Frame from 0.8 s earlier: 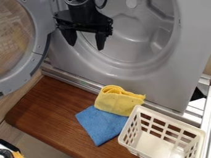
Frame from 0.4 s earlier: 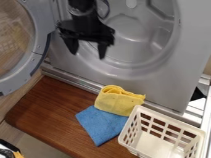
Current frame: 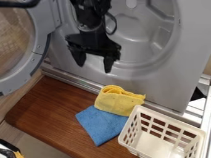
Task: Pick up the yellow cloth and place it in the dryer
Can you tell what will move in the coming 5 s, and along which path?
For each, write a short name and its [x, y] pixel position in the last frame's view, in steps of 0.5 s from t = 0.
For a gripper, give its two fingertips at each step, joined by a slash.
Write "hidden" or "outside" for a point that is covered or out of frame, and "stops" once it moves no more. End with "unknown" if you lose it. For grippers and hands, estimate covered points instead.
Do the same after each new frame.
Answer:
yellow cloth: [118, 101] [118, 101] [118, 101] [117, 102] [116, 101] [116, 90] [118, 71] [121, 54] [123, 51] [125, 48] [127, 46]
black robot gripper: [81, 67]/[107, 73] [87, 79]/[109, 89] [89, 92]/[109, 104] [94, 100]/[106, 107] [98, 99]/[104, 103] [100, 84]/[105, 86] [104, 61]/[109, 63] [108, 42]/[113, 44] [109, 41]/[115, 44] [110, 41]/[118, 43] [107, 41]/[121, 46]

